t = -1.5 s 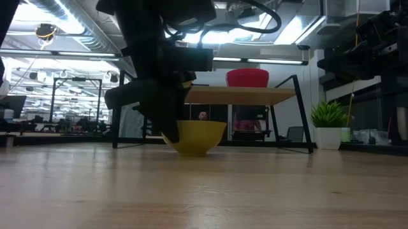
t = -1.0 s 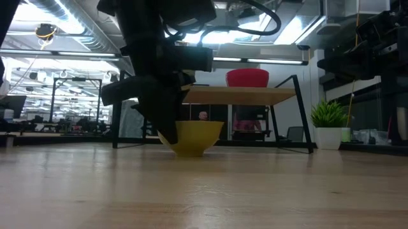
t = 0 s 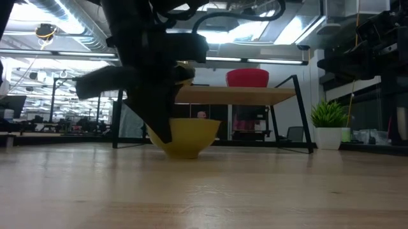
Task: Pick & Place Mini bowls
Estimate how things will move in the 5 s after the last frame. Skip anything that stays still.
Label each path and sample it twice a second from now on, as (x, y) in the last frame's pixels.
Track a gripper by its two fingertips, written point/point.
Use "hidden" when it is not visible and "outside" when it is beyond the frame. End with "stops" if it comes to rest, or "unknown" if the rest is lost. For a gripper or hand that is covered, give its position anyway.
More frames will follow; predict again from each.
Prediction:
yellow mini bowl: (183, 137) (176, 86) (168, 34) (166, 23) (167, 20) (162, 11) hidden hidden hidden (179, 81) (201, 104)
robot's left gripper: (171, 141)/(170, 141) (174, 100)/(174, 101) (156, 37)/(155, 36) (153, 10)/(153, 10) (158, 21)/(157, 21) (160, 8)/(159, 8) outside outside (136, 29)/(135, 29) (167, 66)/(165, 66) (171, 101)/(169, 101)

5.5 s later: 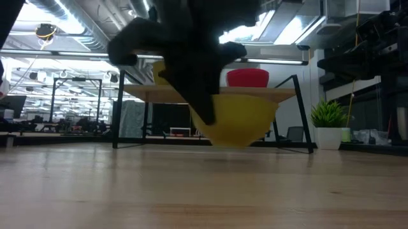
yellow mini bowl: (234, 119) (229, 134) (228, 137) (228, 137) (228, 137) (224, 134) (218, 118) (215, 114) (214, 124) (213, 135) (212, 138)
robot's left gripper: (211, 122)/(210, 122) (213, 135)/(212, 136) (213, 133)/(204, 137) (205, 117)/(194, 120) (202, 121)/(195, 124) (199, 122)/(199, 122) (195, 98)/(195, 98) (192, 81)/(192, 81) (192, 95)/(192, 95) (191, 122)/(191, 122) (192, 126)/(188, 128)

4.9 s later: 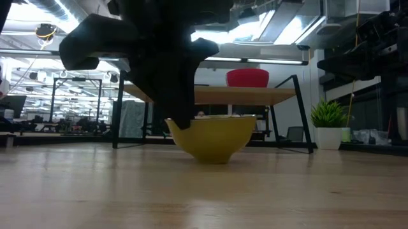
yellow mini bowl: (212, 138) (212, 137) (217, 135) (217, 126) (206, 96) (191, 59) (180, 30) (173, 14) (172, 23) (170, 35) (174, 47)
robot's left gripper: (190, 126)/(187, 128) (197, 124)/(191, 128) (200, 124)/(199, 125) (200, 119)/(200, 120) (194, 80)/(194, 80) (178, 40)/(177, 40) (165, 10)/(165, 10) (164, 1)/(164, 1) (167, 11)/(167, 11) (168, 27)/(168, 27) (169, 40)/(169, 40)

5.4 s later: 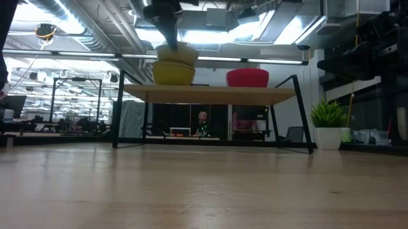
yellow mini bowl: (177, 57) (174, 63) (173, 64) (173, 64) stops
robot's left gripper: (175, 48)/(175, 48) (174, 54)/(174, 54) (173, 55)/(173, 55) (173, 54)/(173, 55) (174, 42)/(174, 42) (168, 48)/(168, 48) (167, 56)/(167, 56) (184, 47)/(184, 47) (192, 53)/(192, 53) (191, 55)/(191, 55) (192, 60)/(192, 60)

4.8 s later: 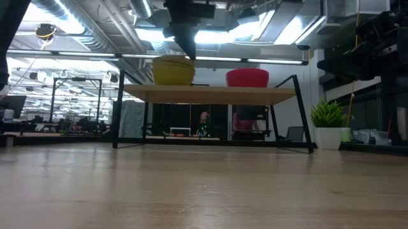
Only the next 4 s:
robot's left gripper: (193, 59)/(193, 59) (190, 55)/(190, 55) (152, 29)/(152, 29) (98, 54)/(98, 54) (97, 66)/(97, 66) (97, 54)/(97, 54) (106, 50)/(106, 50) (111, 57)/(111, 56) (111, 57)/(111, 57)

